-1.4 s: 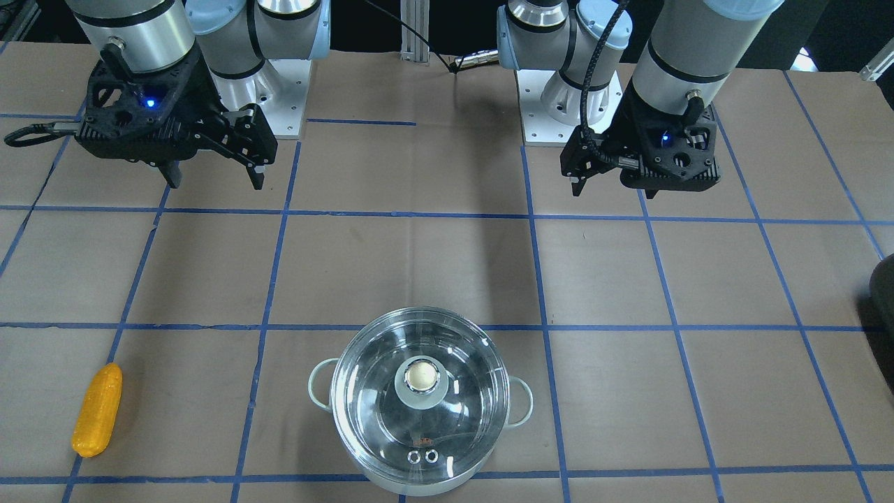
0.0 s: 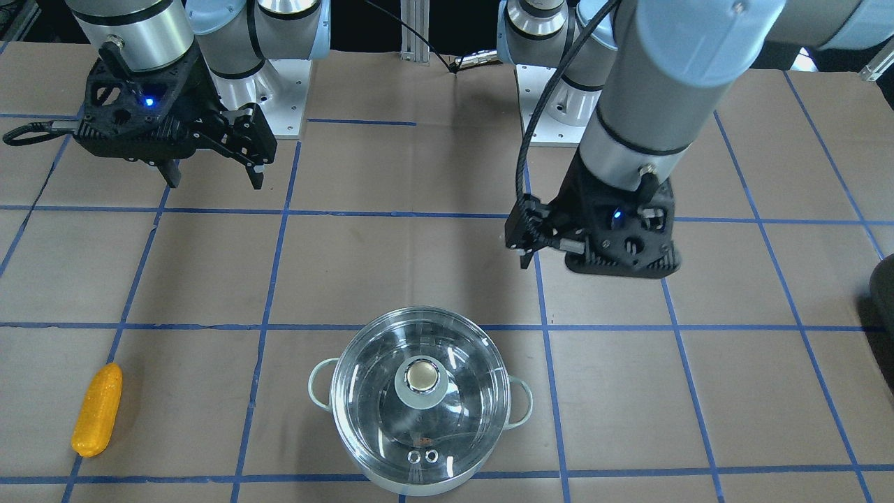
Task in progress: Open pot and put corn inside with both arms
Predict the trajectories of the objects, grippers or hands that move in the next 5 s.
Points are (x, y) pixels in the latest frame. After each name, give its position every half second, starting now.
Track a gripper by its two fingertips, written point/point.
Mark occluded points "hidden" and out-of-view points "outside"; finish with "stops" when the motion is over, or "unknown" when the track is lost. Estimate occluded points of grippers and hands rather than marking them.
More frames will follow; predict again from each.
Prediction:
glass pot lid: (420, 394) (420, 394) (420, 394) (420, 394) (420, 394) (421, 395) (461, 388) (582, 369) (614, 388) (631, 399) (628, 401)
robot's left gripper: (600, 265)/(526, 261) (480, 343)/(409, 343) (453, 365)/(384, 364) (452, 373)/(384, 373) (449, 375)/(388, 374) (436, 379)/(401, 379) (468, 363)/(431, 362) (615, 354)/(579, 351) (671, 374)/(639, 369) (651, 391)/(623, 386) (668, 390)/(620, 385)
robot's right gripper: (258, 185)/(182, 183) (258, 185)/(182, 183) (259, 185)/(183, 183) (259, 184)/(183, 183) (258, 185)/(182, 183) (258, 185)/(182, 183) (258, 185)/(182, 183) (215, 204)/(137, 201) (120, 337)/(47, 335) (102, 416)/(44, 418) (125, 412)/(75, 414)

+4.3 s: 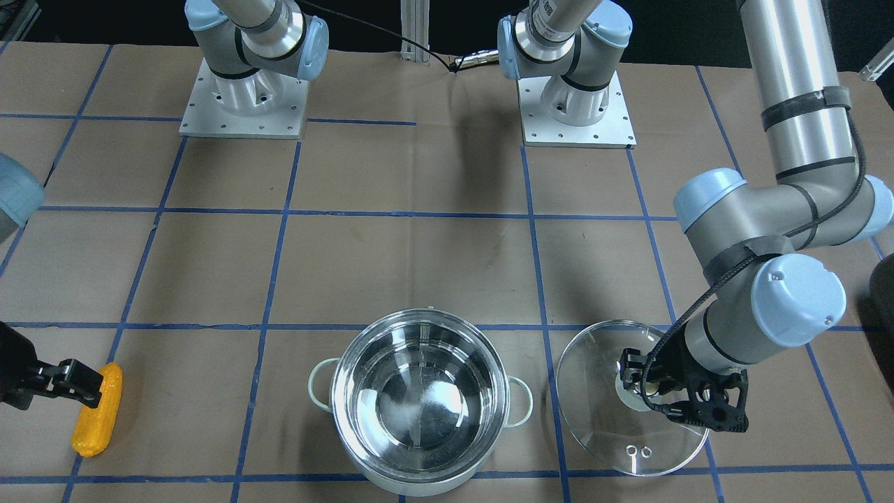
yellow corn cob: (98, 409) (93, 410) (88, 411) (98, 411) (199, 401) (302, 395) (419, 408) (418, 412) stops
robot's left gripper: (657, 385)/(628, 380) (653, 391)/(618, 387) (686, 365)/(628, 360) (688, 253)/(622, 250) (681, 212)/(614, 210) (685, 203)/(618, 202) stops
robot's right gripper: (96, 398)/(32, 399) (119, 417)/(65, 419) (117, 410)/(86, 410) (101, 412)/(77, 411) (199, 404)/(170, 406) (390, 385)/(362, 385) (436, 407)/(410, 406) (433, 408)/(409, 407) (447, 399)/(389, 396) (367, 305)/(296, 301) (263, 171)/(198, 165)

